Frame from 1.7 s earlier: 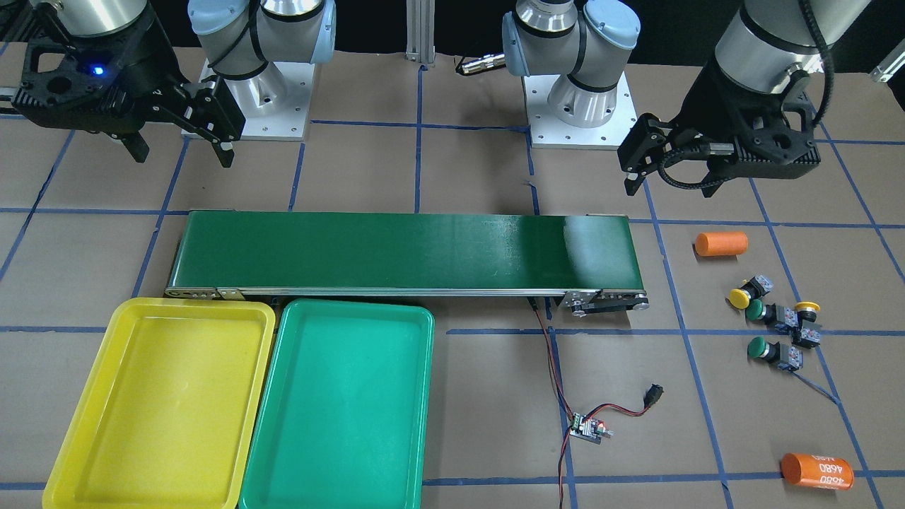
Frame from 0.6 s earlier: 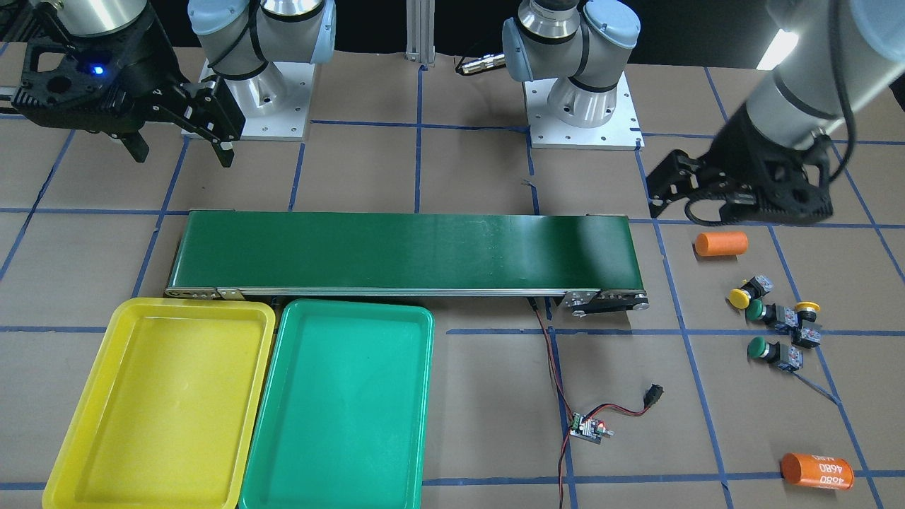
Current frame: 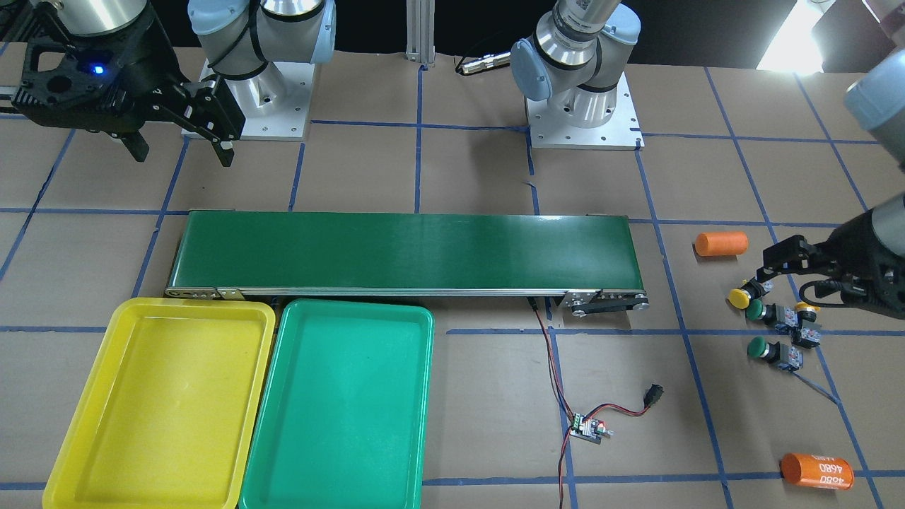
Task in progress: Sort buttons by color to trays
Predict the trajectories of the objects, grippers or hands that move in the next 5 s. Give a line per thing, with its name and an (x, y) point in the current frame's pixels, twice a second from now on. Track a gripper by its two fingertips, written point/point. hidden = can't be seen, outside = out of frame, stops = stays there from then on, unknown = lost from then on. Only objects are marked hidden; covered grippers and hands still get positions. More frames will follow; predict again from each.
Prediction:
green push button: (775, 353) (775, 353) (775, 353) (775, 353) (775, 353) (773, 351) (772, 349) (772, 347) (772, 345) (772, 343) (760, 334)
robot's left gripper: (813, 293)/(759, 279) (820, 340)/(769, 317) (821, 351)/(774, 324) (810, 355)/(765, 333) (798, 357)/(755, 337) (804, 357)/(760, 338) (802, 352)/(759, 345) (792, 345)/(753, 347) (793, 342)/(753, 345) stops

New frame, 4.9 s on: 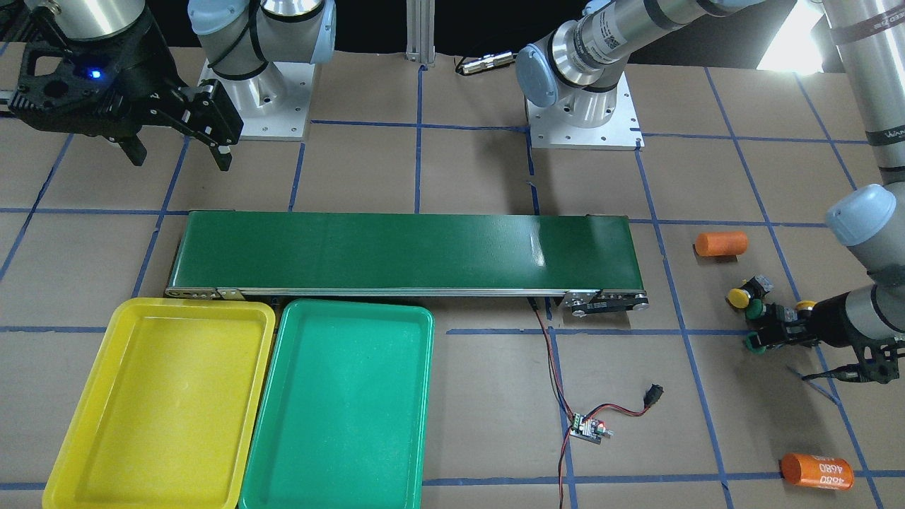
green push button: (772, 342) (721, 310) (671, 278) (626, 253) (606, 252) (586, 252) (574, 251) (565, 250) (555, 250) (543, 250) (532, 250)
robot's left gripper: (786, 339)/(752, 343) (772, 333)/(732, 331) (711, 283)/(667, 274) (637, 257)/(595, 246) (610, 263)/(571, 255) (619, 249)/(571, 240) (699, 247)/(650, 245) (754, 243)/(714, 246) (748, 239)/(710, 240) stops

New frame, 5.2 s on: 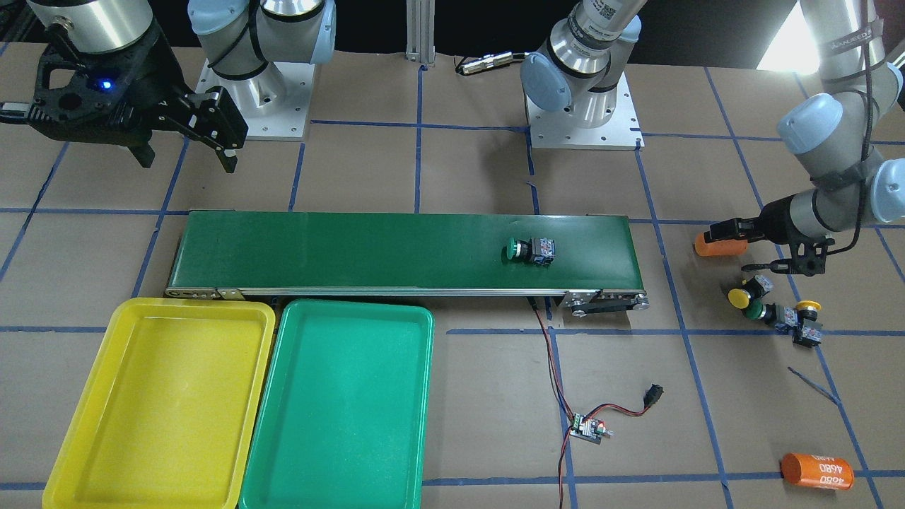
green push button: (529, 250) (520, 250) (511, 250) (502, 250) (492, 250) (483, 250) (474, 250) (465, 250) (456, 250) (448, 250) (440, 250)
plain orange cylinder: (721, 243) (722, 245) (720, 246) (674, 243) (628, 241) (584, 240) (566, 242) (560, 244) (553, 246) (544, 248) (536, 249)
robot's left gripper: (743, 238)/(705, 239) (742, 244)/(705, 245) (739, 252)/(705, 252) (725, 247)/(686, 244) (650, 246)/(605, 237) (597, 246)/(553, 237) (597, 248)/(549, 243) (672, 258)/(625, 261) (760, 270)/(720, 276) (771, 284)/(735, 294) (770, 284)/(734, 295)
robot's right gripper: (231, 169)/(156, 164) (231, 168)/(156, 164) (231, 167)/(155, 162) (246, 165)/(174, 161) (275, 199)/(215, 196) (280, 214)/(223, 215) (281, 230)/(225, 243) (281, 247)/(226, 262) (278, 242)/(226, 265) (284, 223)/(241, 254) (284, 209)/(255, 247)

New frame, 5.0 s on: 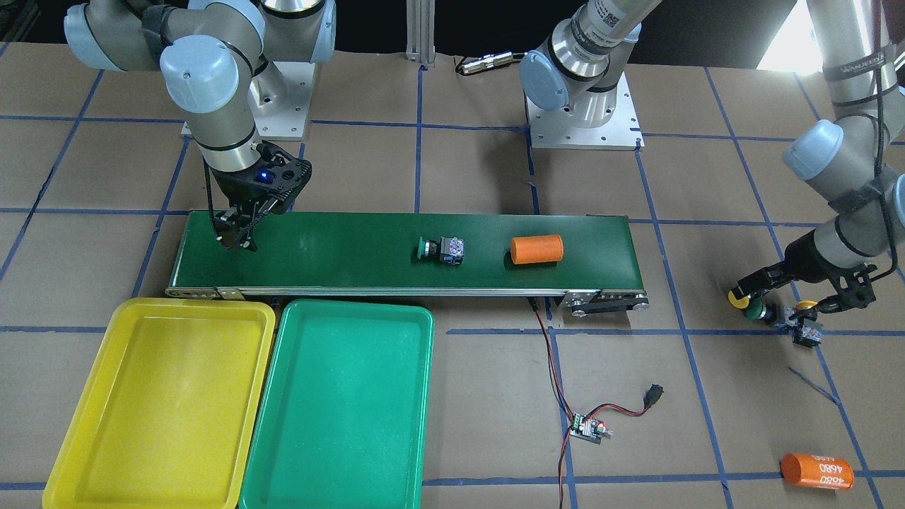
green push button: (440, 250) (431, 250) (422, 250) (413, 250) (404, 250) (394, 249) (385, 249) (375, 249) (365, 249) (356, 249) (347, 249)
plain orange cylinder: (536, 249) (528, 249) (519, 249) (511, 249) (502, 249) (492, 249) (482, 249) (473, 249) (463, 249) (454, 249) (444, 249)
yellow push button: (749, 291) (749, 291) (749, 291) (749, 291) (751, 290) (753, 289) (745, 286) (677, 268) (609, 251) (578, 248) (567, 254)
robot's left gripper: (770, 284)/(734, 295) (768, 286)/(733, 296) (772, 286)/(736, 296) (770, 287)/(735, 297) (771, 286)/(735, 296) (767, 284)/(732, 294) (770, 283)/(739, 290) (723, 270)/(687, 270) (623, 248)/(583, 240) (586, 249)/(548, 239) (612, 249)/(561, 243)
robot's right gripper: (284, 208)/(255, 247) (281, 204)/(265, 245) (282, 207)/(266, 248) (283, 208)/(268, 249) (283, 208)/(269, 248) (283, 207)/(269, 248) (286, 210)/(273, 251) (288, 215)/(276, 256) (290, 216)/(278, 257) (313, 215)/(303, 255) (323, 219)/(312, 260)

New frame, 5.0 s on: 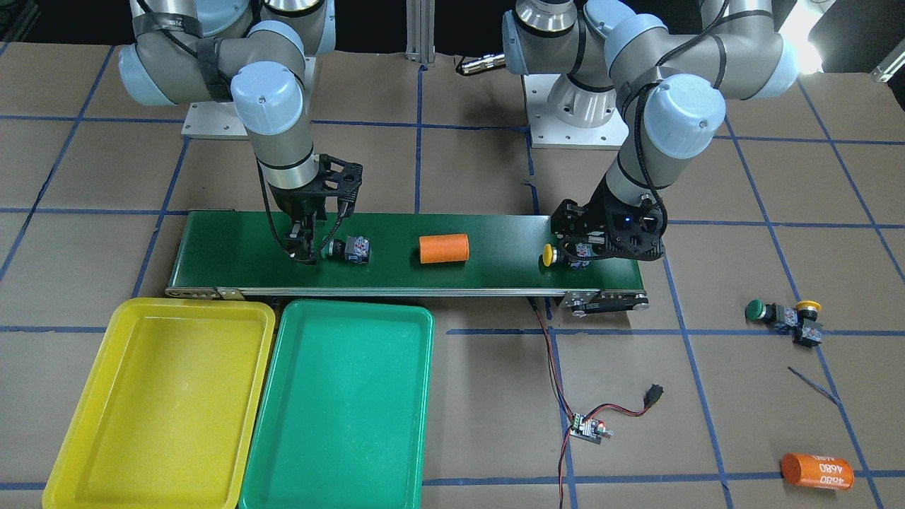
green push button: (346, 249) (337, 250) (330, 262) (325, 282) (320, 303) (323, 338) (325, 368) stops
plain orange cylinder: (444, 249) (435, 249) (425, 249) (416, 248) (406, 247) (396, 247) (386, 246) (376, 246) (367, 246) (358, 246) (349, 246)
yellow push button: (567, 255) (558, 255) (549, 255) (540, 255) (531, 255) (520, 255) (509, 255) (501, 255) (492, 255) (484, 255) (476, 255)
robot's left gripper: (613, 249)/(561, 242) (637, 218)/(580, 218) (639, 197)/(579, 199) (638, 197)/(577, 198) (638, 199)/(578, 201) (703, 226)/(647, 233) (816, 278)/(765, 278) (867, 312)/(813, 303) (857, 311)/(808, 291) (836, 313)/(791, 291) (822, 321)/(781, 299)
robot's right gripper: (323, 219)/(313, 260) (333, 223)/(323, 264) (336, 232)/(331, 258) (333, 252)/(329, 270) (323, 305)/(318, 327) (321, 317)/(317, 348) (319, 291)/(313, 346) (270, 261)/(267, 312) (266, 220)/(261, 262) (273, 217)/(267, 256) (281, 217)/(273, 256)

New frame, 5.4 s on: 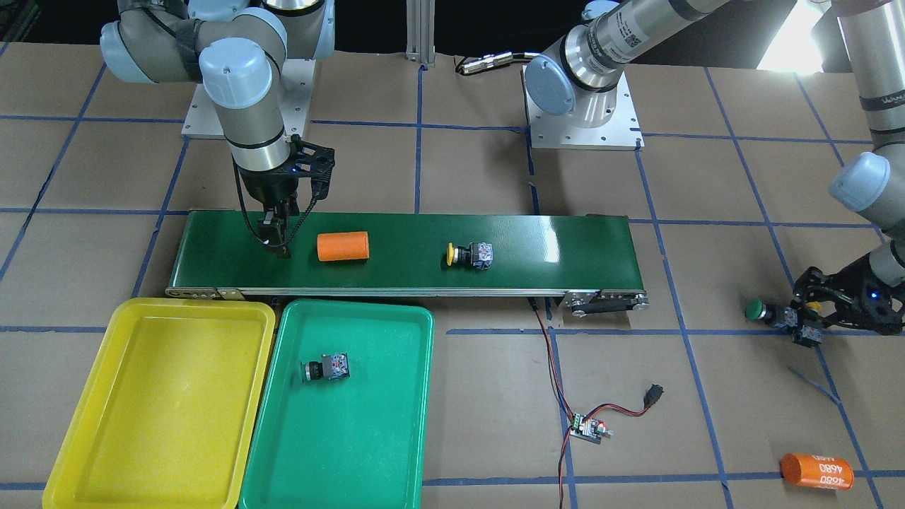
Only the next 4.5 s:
plain orange cylinder: (342, 246) (332, 246) (322, 246) (312, 246) (301, 246) (290, 246) (281, 246) (272, 246) (263, 245) (254, 245)
yellow push button: (470, 255) (460, 255) (450, 255) (440, 255) (430, 255) (420, 255) (411, 255) (402, 255) (393, 255) (383, 255)
yellow push button: (807, 324) (787, 308) (766, 291) (732, 275) (651, 257) (588, 243) (576, 242) (564, 242) (554, 242) (546, 242)
robot's left gripper: (821, 323)/(796, 310) (829, 316)/(812, 308) (806, 287)/(788, 280) (705, 259)/(687, 255) (612, 233)/(594, 232) (590, 232)/(572, 232) (619, 238)/(576, 237) (764, 268)/(710, 267) (820, 297)/(769, 289) (805, 311)/(759, 298)
robot's right gripper: (299, 217)/(291, 256) (317, 225)/(313, 264) (330, 224)/(330, 264) (332, 224)/(332, 263) (332, 224)/(332, 263) (331, 224)/(332, 263) (331, 224)/(332, 263) (333, 224)/(332, 263) (338, 233)/(335, 273) (359, 230)/(358, 270)

